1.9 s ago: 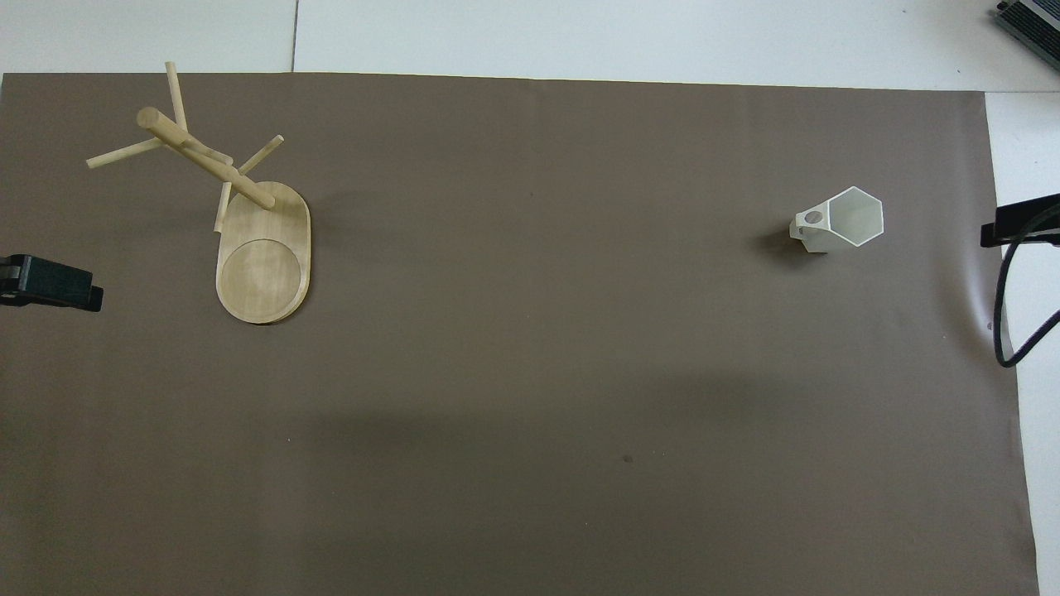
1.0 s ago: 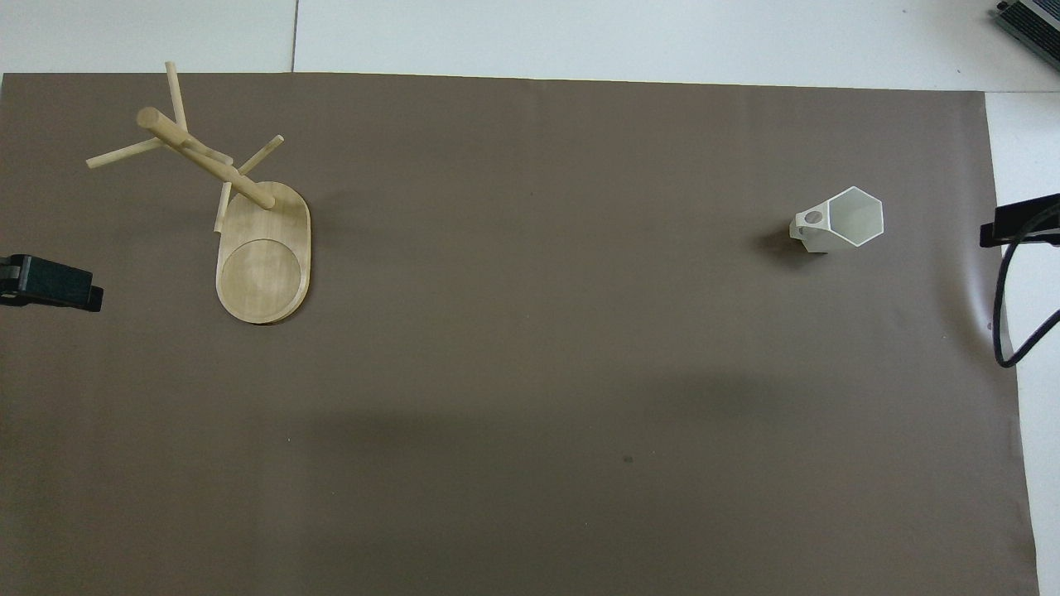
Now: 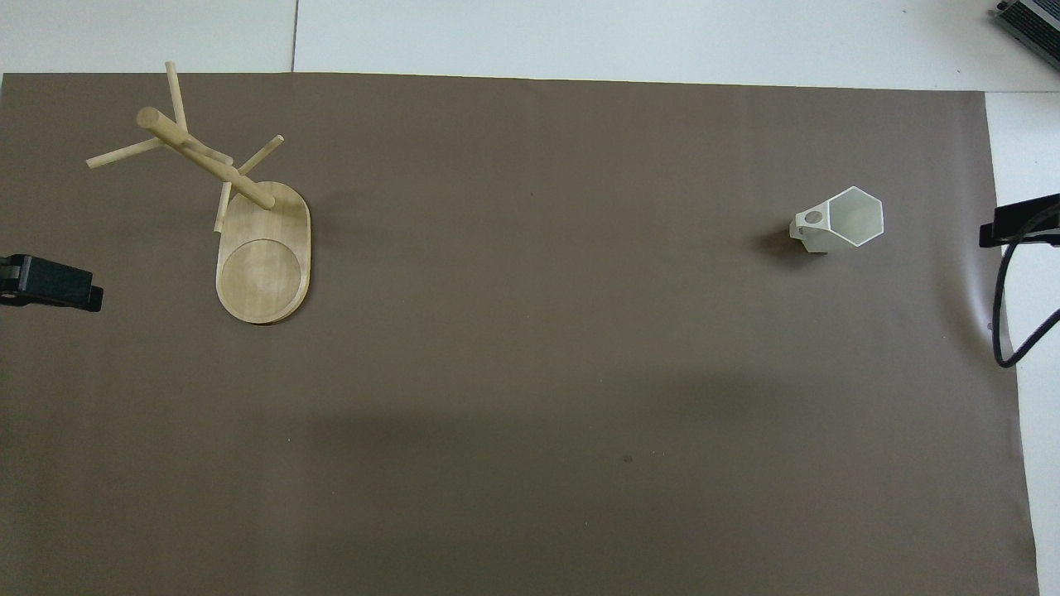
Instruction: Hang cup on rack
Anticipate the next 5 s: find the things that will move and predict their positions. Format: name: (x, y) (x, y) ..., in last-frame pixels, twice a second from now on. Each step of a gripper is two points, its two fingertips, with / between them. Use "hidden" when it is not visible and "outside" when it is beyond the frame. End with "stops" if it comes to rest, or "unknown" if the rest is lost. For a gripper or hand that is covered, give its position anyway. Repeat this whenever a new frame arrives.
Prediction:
robot's right gripper: outside/(988, 237) outside/(983, 238) outside/(978, 242) outside/(978, 243) outside/(979, 243) outside/(979, 243) outside/(979, 242) outside/(977, 224) (1029, 202)/(947, 199) (970, 194)/(897, 191) (957, 189)/(888, 193)

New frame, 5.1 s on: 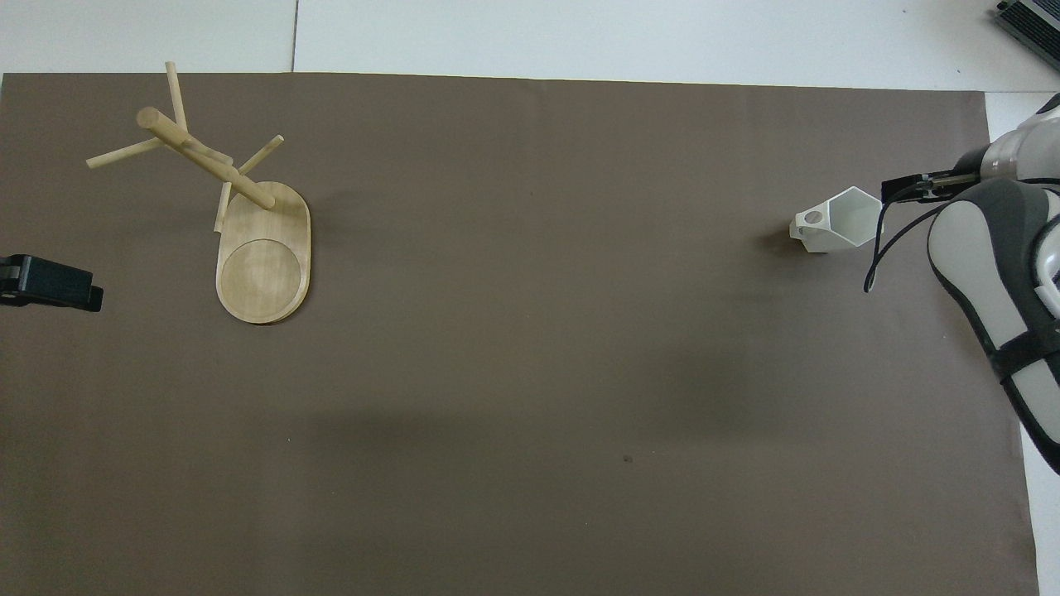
white hexagonal cup: (838, 220) (838, 220) (838, 220) (838, 220) (838, 220) (838, 220) (836, 219) (835, 219) (824, 214) (799, 212) (719, 208)
robot's right gripper: (952, 190)/(884, 195) (922, 198)/(860, 202) (914, 202)/(858, 205) (908, 208)/(856, 206) (894, 213)/(850, 212) (879, 215)/(859, 215) (866, 214)/(863, 214) (865, 215)/(862, 215) (854, 207)/(851, 207) (836, 210)/(833, 209) (764, 204)/(761, 203)

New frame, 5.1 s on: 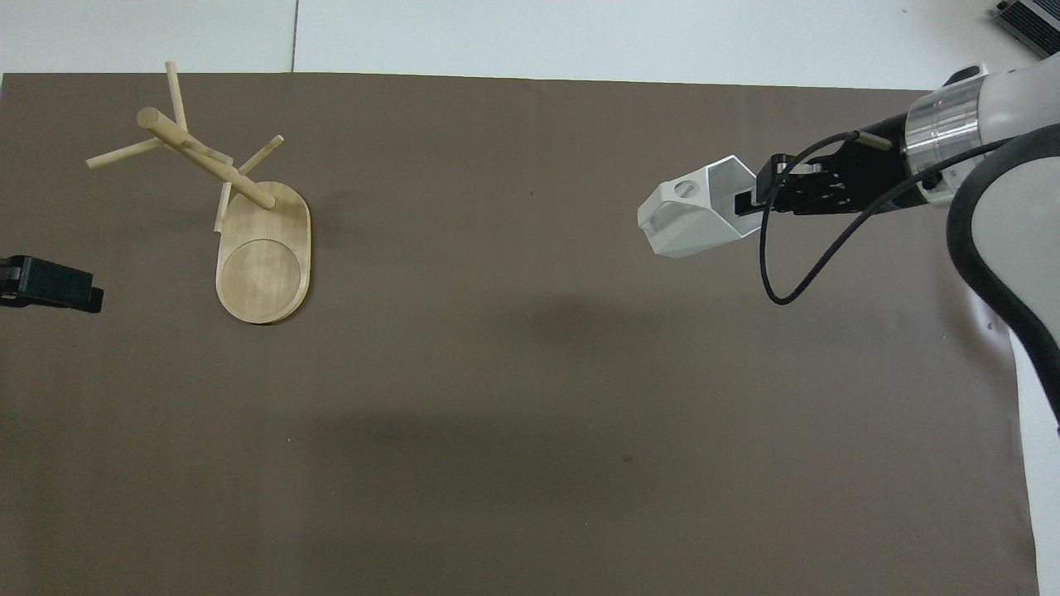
white hexagonal cup: (701, 207) (600, 212) (500, 227) (414, 247) (351, 237) (315, 236) (296, 250) (295, 257) stops
robot's left gripper: (88, 299)/outside (94, 356)/outside (158, 349)/(59, 383) (223, 343)/(179, 430) (224, 267)/(227, 362) (222, 234)/(236, 326) (236, 207)/(249, 302) (262, 213)/(272, 308) (271, 219)/(279, 314) (282, 233)/(287, 305) (282, 232)/(286, 305)
robot's right gripper: (743, 206)/(740, 206) (644, 214)/(642, 213) (548, 229)/(545, 228) (463, 255)/(459, 254) (405, 246)/(401, 245) (372, 242)/(368, 240) (355, 262)/(352, 261) stops

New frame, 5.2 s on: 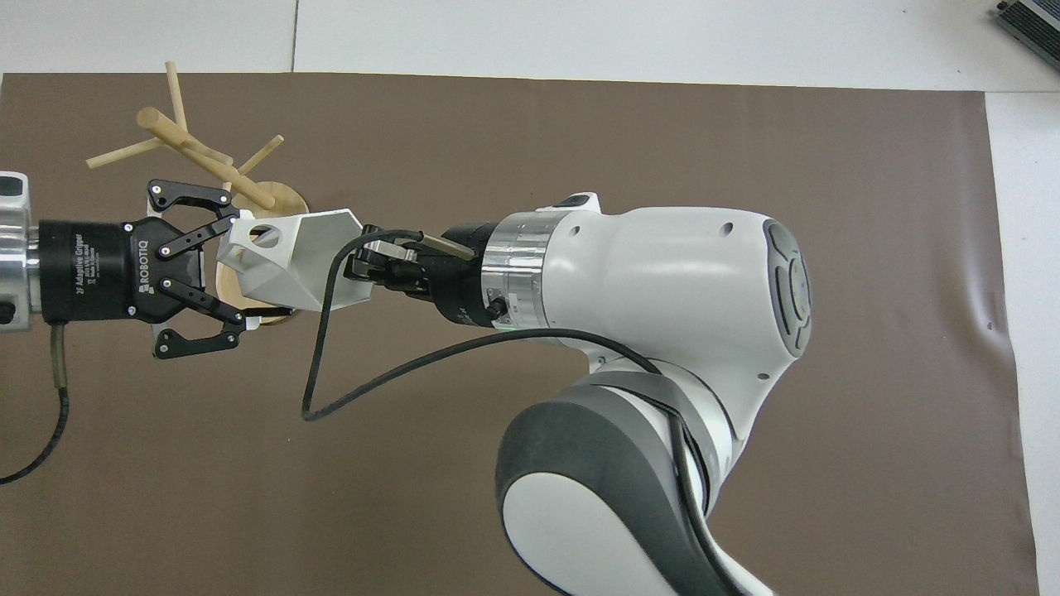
white hexagonal cup: (296, 260) (298, 269) (293, 286) (274, 273) (256, 247) (267, 218) (279, 196) (267, 179) (261, 172) (253, 168) (241, 163)
robot's left gripper: (282, 234)/(286, 307) (280, 239)/(283, 311) (270, 250)/(270, 319) (252, 270)/(251, 334) (215, 235)/(239, 288) (246, 217)/(277, 260) (235, 200)/(271, 239) (230, 191)/(269, 226) (225, 188)/(265, 220) (214, 184)/(257, 214) (205, 183)/(249, 209)
robot's right gripper: (366, 274)/(340, 263) (386, 277)/(331, 253) (405, 279)/(329, 245) (444, 247)/(376, 206) (543, 209)/(486, 166) (662, 203)/(605, 172) (762, 208)/(700, 191) (838, 216)/(772, 201) (893, 229)/(824, 215) (934, 232)/(861, 219) (958, 235)/(881, 226)

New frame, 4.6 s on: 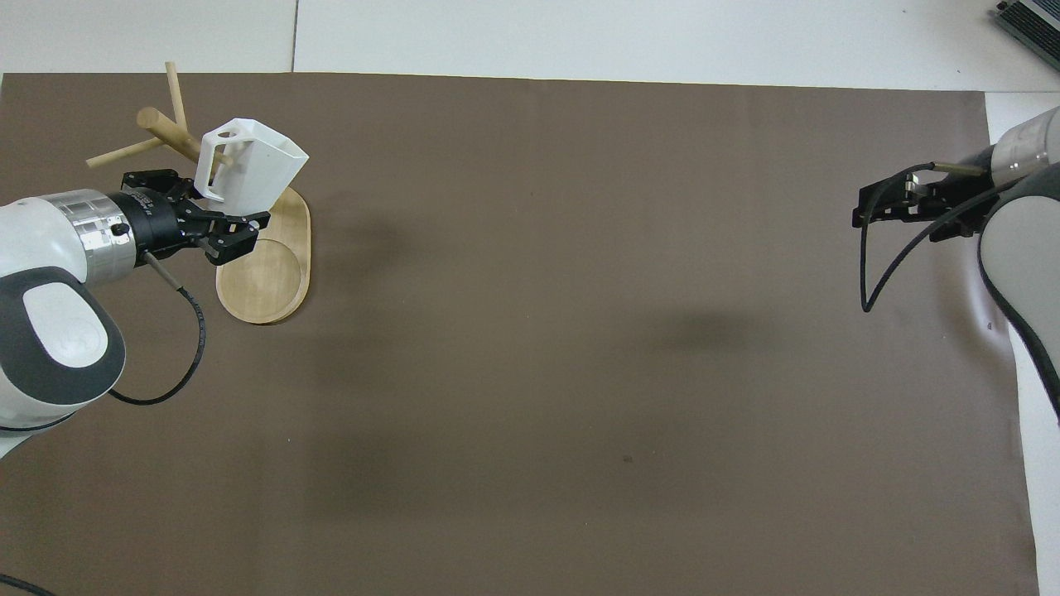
robot's left gripper: (212, 183)/(255, 212) (205, 183)/(249, 209) (202, 182)/(247, 206) (178, 182)/(237, 211) (159, 210)/(213, 250) (121, 221)/(166, 281) (110, 222)/(108, 307) (103, 254)/(29, 303) (92, 295)/outside (72, 301)/outside (79, 303)/outside
robot's right gripper: (938, 231)/(864, 218) (962, 234)/(884, 226) (981, 237)/(901, 229) (1011, 248)/(926, 239) (1041, 249)/(953, 238) (1054, 251)/(965, 238) stops

